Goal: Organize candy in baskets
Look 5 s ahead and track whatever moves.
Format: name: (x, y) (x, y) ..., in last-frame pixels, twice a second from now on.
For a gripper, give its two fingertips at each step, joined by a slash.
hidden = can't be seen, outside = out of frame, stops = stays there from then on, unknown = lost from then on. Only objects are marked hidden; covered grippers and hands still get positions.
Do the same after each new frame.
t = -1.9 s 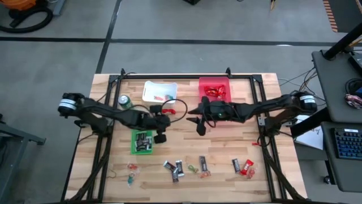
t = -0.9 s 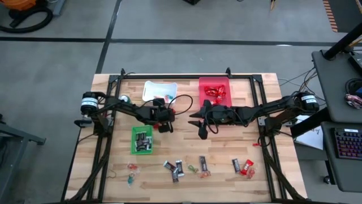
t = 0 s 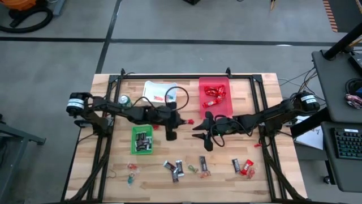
red wrapped candy: (187, 122) (204, 109) (208, 110) (213, 111) stops
brown and silver chocolate bar: (236, 165) (236, 165) (236, 165) (236, 165) (236, 165) (236, 165) (236, 165) (235, 165) (235, 165) hidden (172, 135)
robot's left gripper: (185, 123)/(185, 123) (200, 110)/(200, 110) (205, 107)/(205, 107) (205, 106)/(205, 109) (196, 106)/(197, 110) (179, 115)/(180, 118) (175, 112)/(176, 116) (175, 112)/(176, 116) (175, 112)/(176, 116) (174, 114)/(175, 118) (160, 112)/(161, 116)
robot's right gripper: (192, 135)/(192, 130) (202, 136)/(201, 130) (205, 138)/(204, 133) (204, 137)/(204, 132) (210, 140)/(212, 137) (220, 162)/(223, 160) (232, 163)/(236, 160) (229, 165)/(234, 161) (226, 160)/(227, 160) (201, 141)/(201, 141) (168, 134)/(168, 134)

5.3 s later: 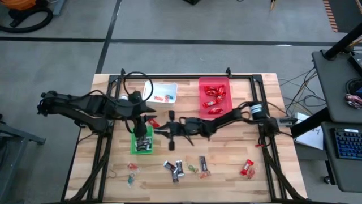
brown and silver chocolate bar: (156, 131) (141, 130) (141, 134) hidden (141, 136) (141, 136) (141, 136) (141, 136) (141, 136) hidden hidden
robot's left gripper: (156, 112)/(157, 116) (151, 120)/(152, 124) (150, 130)/(151, 134) (150, 135)/(151, 139) (138, 154)/(140, 156) (128, 171)/(131, 174) (132, 165)/(136, 170) (135, 167)/(136, 168) (137, 169)/(137, 169) (152, 161)/(152, 161) (163, 121)/(163, 121)
robot's right gripper: (154, 130)/(154, 130) (144, 129)/(144, 128) (145, 132)/(145, 128) (149, 131)/(149, 126) (173, 126)/(173, 122) (179, 127)/(179, 124) (179, 129)/(178, 126) (179, 130)/(178, 127) (180, 132)/(180, 129) (185, 138)/(185, 135) (200, 136)/(200, 133)

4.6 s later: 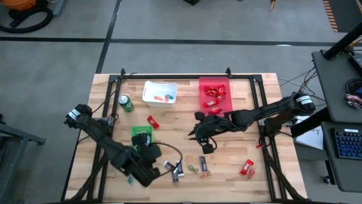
robot's left gripper: (156, 154)/(156, 154) (162, 112)/(162, 112) (156, 90)/(156, 90) (153, 89)/(154, 90) (161, 97)/(163, 101) (172, 132)/(173, 136) (173, 142)/(173, 146) (174, 142)/(173, 146) (174, 141)/(174, 145) (174, 137)/(174, 141) (173, 144)/(173, 148)
robot's right gripper: (190, 138)/(189, 135) (200, 137)/(200, 134) (199, 136)/(199, 133) (198, 136)/(198, 133) (199, 142)/(200, 140) (211, 161)/(212, 159) (207, 161)/(208, 159) (202, 162)/(207, 156) (199, 157)/(204, 152) (196, 146)/(196, 146) (202, 160)/(202, 160)

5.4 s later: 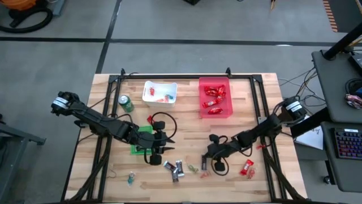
brown and silver chocolate bar: (204, 163) (202, 144) (202, 142) (202, 142) (202, 142) (201, 142) (199, 143) stops
robot's left gripper: (175, 144)/(174, 148) (176, 143)/(175, 148) (182, 146)/(181, 150) (194, 142)/(194, 144) (193, 142)/(193, 142) (189, 140)/(189, 140) (186, 141)/(186, 141) (191, 147)/(191, 147) (196, 147)/(196, 147) stops
robot's right gripper: (204, 156)/(204, 156) (197, 135)/(197, 135) (201, 145)/(201, 145) (207, 136)/(207, 136) (209, 140)/(209, 140) (202, 147)/(202, 146) (195, 146)/(195, 146) (203, 140)/(203, 139) (206, 139)/(206, 138) stops

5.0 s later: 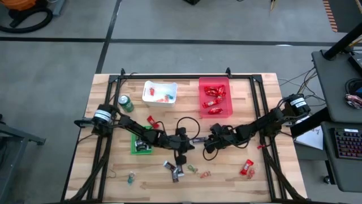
brown and silver chocolate bar: (199, 140) (200, 139) (199, 139) (199, 139) (198, 138) (191, 138) (183, 140) (181, 142) (179, 144) (161, 140) (142, 136)
robot's left gripper: (194, 148)/(194, 148) (193, 141)/(193, 141) (193, 141)/(193, 141) (193, 141)/(193, 141) (192, 143)/(192, 143) (181, 139)/(181, 139) (179, 141)/(179, 144) (180, 142)/(179, 150) (180, 145)/(179, 146) (158, 141)/(158, 141) (136, 133)/(137, 133)
robot's right gripper: (204, 141)/(208, 137) (203, 140)/(207, 137) (200, 139)/(204, 136) (198, 140)/(200, 138) (198, 138)/(198, 137) (192, 138)/(192, 137) (184, 140)/(184, 139) (182, 142)/(182, 142) (181, 146)/(181, 142) (183, 143)/(184, 137) (183, 143)/(184, 138)

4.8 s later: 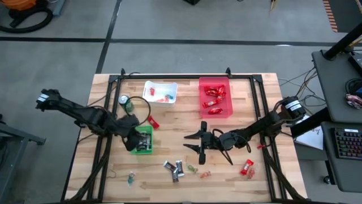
robot's left gripper: (143, 137)/(143, 137) (139, 135)/(139, 135) (143, 135)/(144, 139) (147, 138)/(148, 143) (151, 132)/(152, 137) (145, 134)/(146, 139) (143, 132)/(144, 137) (143, 130)/(145, 135) stops
robot's right gripper: (183, 144)/(184, 138) (183, 143)/(184, 138) (183, 143)/(184, 138) (180, 134)/(181, 130) (165, 130)/(166, 125) (157, 130)/(160, 123) (157, 127)/(161, 119) (156, 127)/(160, 120) stops

